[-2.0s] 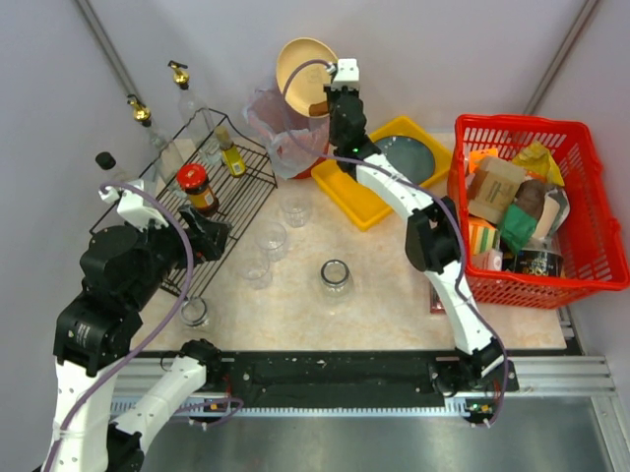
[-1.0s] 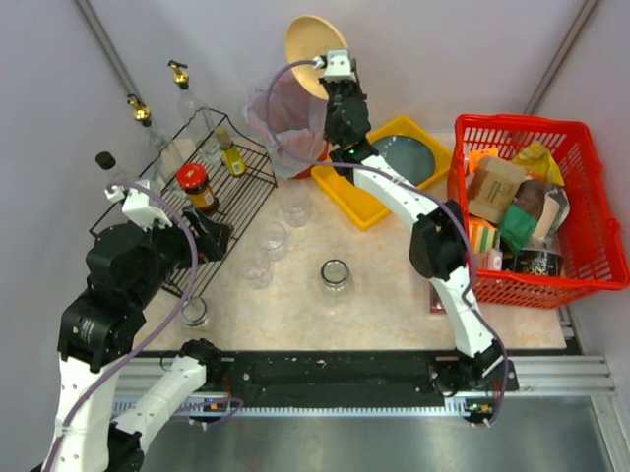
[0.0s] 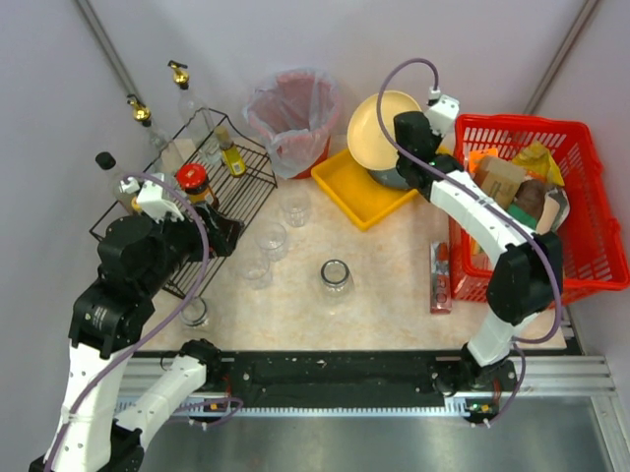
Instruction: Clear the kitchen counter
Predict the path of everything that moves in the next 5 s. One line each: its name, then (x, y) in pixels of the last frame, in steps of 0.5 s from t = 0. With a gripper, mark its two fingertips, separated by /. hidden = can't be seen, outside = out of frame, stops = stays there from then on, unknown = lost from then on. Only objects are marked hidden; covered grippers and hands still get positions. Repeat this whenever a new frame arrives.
pale yellow plate: (386, 130) (391, 147) (395, 159) stops
clear drinking glass: (256, 269) (256, 269) (256, 269) (256, 269) (256, 269) (256, 269) (256, 269) (256, 269) (260, 257) (267, 238) (280, 217)
robot's left gripper: (207, 225)/(242, 222) (208, 225)/(242, 222) (208, 226)/(242, 222) (206, 225)/(241, 221) (219, 228)/(253, 227) (222, 236)/(255, 234) (233, 261)/(259, 255) (254, 262)/(274, 259) (267, 272)/(276, 271) (267, 256)/(267, 256) (276, 211)/(276, 211)
robot's right gripper: (419, 142)/(420, 142) (418, 168)/(418, 169) (415, 165)/(419, 168) (408, 166)/(421, 174) (372, 147)/(406, 152) (345, 229)/(376, 217) (319, 256)/(346, 237) (331, 254)/(361, 238) (340, 250)/(373, 238) (342, 250)/(374, 238) (331, 216)/(362, 210)

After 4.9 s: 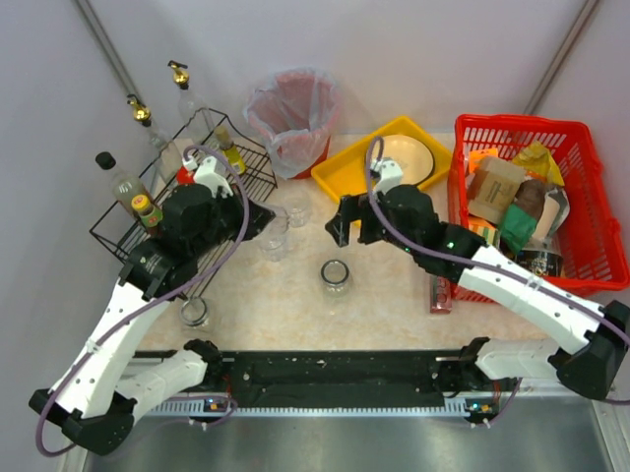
clear drinking glass: (273, 222) (304, 196) (317, 182) (321, 181) (323, 181) (321, 181) (329, 169) (339, 158) (351, 164) stops
robot's left gripper: (272, 213)/(272, 213) (301, 190)/(301, 190) (313, 176)/(313, 176) (314, 175)/(314, 175) (315, 176)/(315, 176) (314, 174)/(315, 174) (262, 189)/(290, 187) (234, 210)/(269, 213) (253, 200)/(288, 205) (256, 192)/(291, 199) (256, 190)/(291, 198)
robot's right gripper: (329, 224)/(361, 215) (333, 187)/(347, 189) (330, 183)/(333, 185) (329, 181)/(335, 185) (327, 180)/(328, 184) (326, 180)/(325, 184) (324, 171)/(335, 174) (339, 158)/(362, 156) (344, 170)/(365, 164) (346, 169)/(366, 163) (340, 167)/(368, 157)

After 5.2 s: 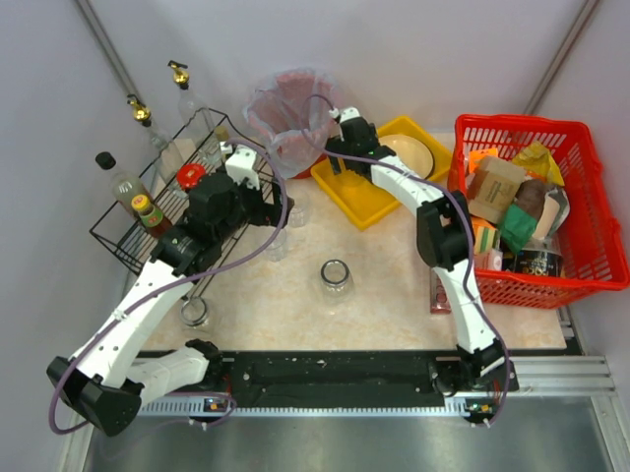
clear drinking glass: (273, 241) (273, 241) (273, 240) (279, 236) (298, 201) (315, 154) (315, 142) (315, 137) (324, 143) (350, 160) (353, 177)
robot's left gripper: (257, 193)/(292, 201) (262, 208)/(294, 214) (278, 231)/(291, 232) (286, 233)/(286, 233) (302, 193)/(302, 193) (319, 153)/(319, 153) (316, 140)/(316, 140) (315, 140)/(315, 140) (288, 139)/(317, 156) (276, 173)/(308, 180) (287, 179)/(317, 185)
robot's right gripper: (339, 164)/(367, 154) (350, 161)/(382, 152) (354, 182)/(384, 177) (354, 188)/(383, 185) (340, 181)/(369, 177) (327, 145)/(347, 152) (325, 128)/(321, 143) (328, 132)/(319, 143) (327, 138)/(321, 149) (347, 155)/(362, 161) (347, 177)/(368, 175)

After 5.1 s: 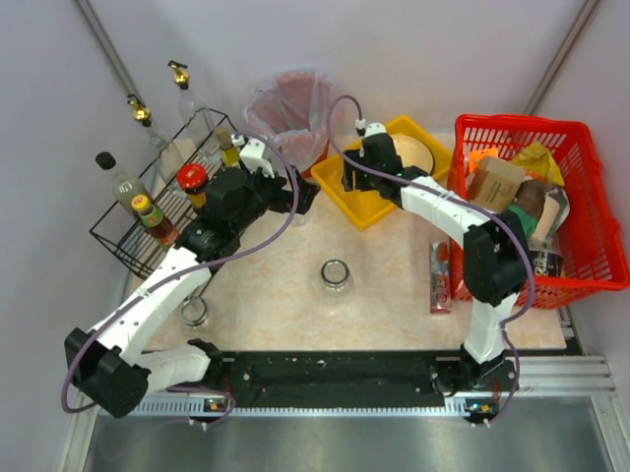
clear drinking glass: (295, 207) (295, 207) (295, 207) (295, 207) (295, 207) (295, 207) (295, 207) (298, 200) (309, 169) (323, 159) (335, 160)
robot's left gripper: (287, 180)/(318, 186) (286, 180)/(317, 186) (284, 175)/(316, 182) (282, 175)/(314, 182) (301, 181)/(330, 189) (306, 188)/(327, 189) (308, 199)/(314, 199) (307, 202)/(307, 202) (311, 153)/(311, 153) (317, 152)/(317, 152) (325, 154)/(325, 154)
robot's right gripper: (347, 180)/(368, 177) (348, 189)/(368, 185) (340, 189)/(360, 184) (331, 186)/(360, 180) (360, 143)/(392, 145) (365, 157)/(394, 159) (366, 161)/(395, 163) (364, 163)/(392, 165) (355, 160)/(379, 161) (354, 153)/(359, 156) (343, 164)/(338, 166)

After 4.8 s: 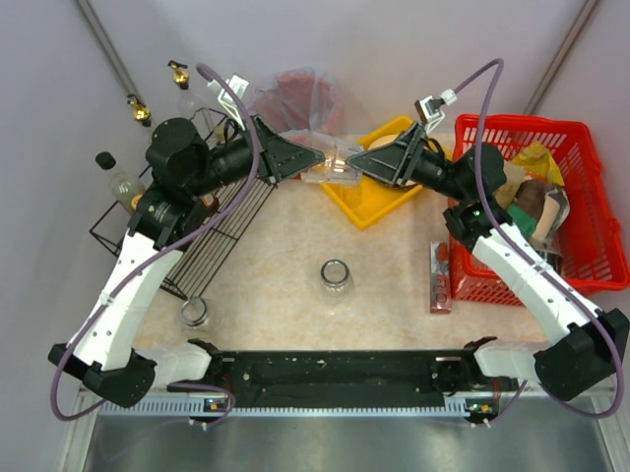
clear drinking glass: (332, 162) (340, 155) (343, 152) (352, 154) (367, 169) (372, 177) (374, 182) (376, 190) stops
robot's left gripper: (322, 154)/(322, 154) (326, 150)/(326, 150) (329, 150)/(329, 150) (287, 155)/(313, 154) (241, 183)/(278, 183) (235, 181)/(273, 181) (238, 182)/(275, 182) (243, 184)/(279, 185) (268, 204)/(300, 210) (235, 204)/(270, 206) (214, 220)/(250, 218)
robot's right gripper: (347, 159)/(345, 161) (345, 162)/(339, 163) (345, 158)/(343, 161) (346, 153)/(358, 156) (362, 180)/(385, 178) (366, 186)/(387, 181) (369, 191)/(390, 186) (367, 200)/(388, 194) (363, 186)/(395, 180) (350, 249)/(383, 233) (323, 283)/(356, 270)

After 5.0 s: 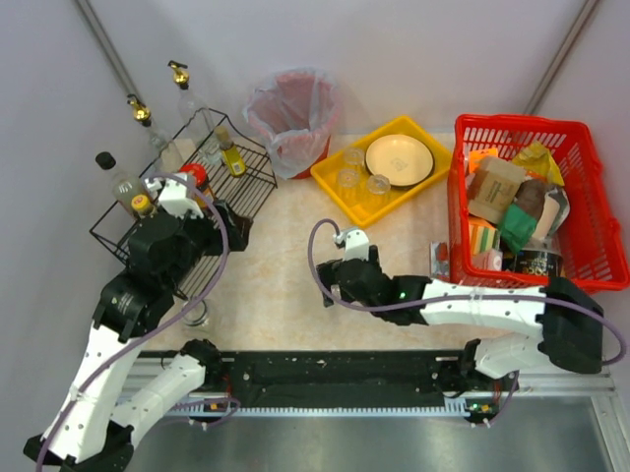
glass jar with metal rim: (335, 278) (335, 278) (334, 278) (334, 277) (331, 277) (307, 259) (276, 235) (255, 222) (249, 219) (244, 216) (240, 213)
robot's left gripper: (214, 221)/(250, 219) (209, 232)/(245, 229) (213, 243)/(248, 244) (222, 251)/(255, 256) (218, 250)/(252, 255) (203, 238)/(239, 241) (164, 218)/(203, 223) (162, 222)/(202, 229) stops
robot's right gripper: (322, 284)/(355, 271) (320, 283)/(353, 274) (318, 283)/(347, 275) (324, 294)/(352, 283) (323, 290)/(346, 279) (309, 282)/(331, 267) (267, 244)/(286, 228) (252, 239)/(270, 223) (246, 235)/(263, 220) (238, 230)/(256, 214) (230, 223)/(248, 208)

